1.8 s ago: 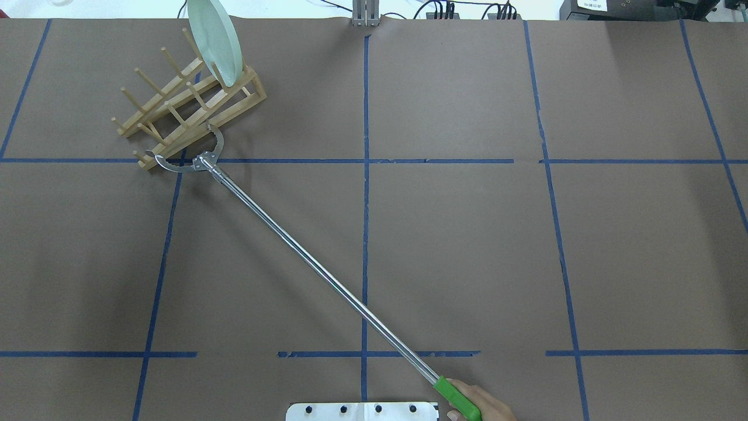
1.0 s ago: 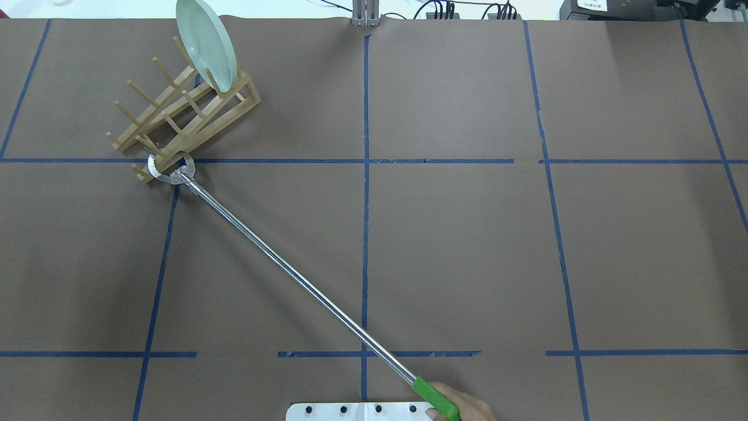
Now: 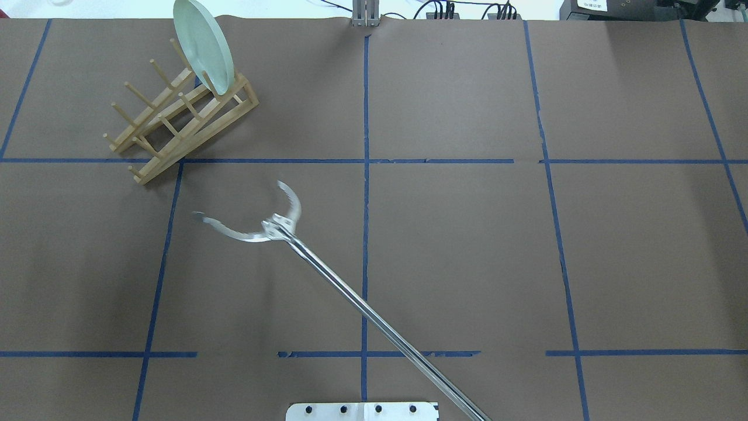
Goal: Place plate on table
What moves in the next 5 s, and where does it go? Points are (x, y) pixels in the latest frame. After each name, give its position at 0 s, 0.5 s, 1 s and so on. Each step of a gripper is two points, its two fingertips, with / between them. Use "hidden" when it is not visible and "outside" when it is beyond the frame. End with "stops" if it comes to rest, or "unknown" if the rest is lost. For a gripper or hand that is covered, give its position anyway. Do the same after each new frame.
pale green plate: (203, 44) (203, 44) (203, 44) (203, 44) (203, 44) (203, 44) (203, 44) (203, 44) (203, 44) (200, 28) (206, 19)
robot's left gripper: outside outside outside outside (39, 28)/outside outside (160, 17)/outside (186, 25)/outside (200, 21)/outside outside outside

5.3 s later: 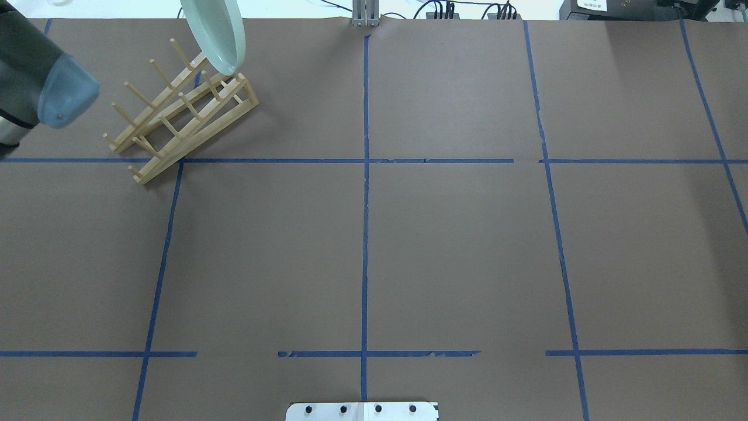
pale green plate: (213, 15) (258, 155) (259, 222) (256, 263) stops
robot's left gripper: outside (285, 108)/(286, 107) (293, 195)/(294, 195) (298, 244)/(300, 244) (275, 192)/(307, 185) (128, 69)/(182, 65) outside outside outside outside outside

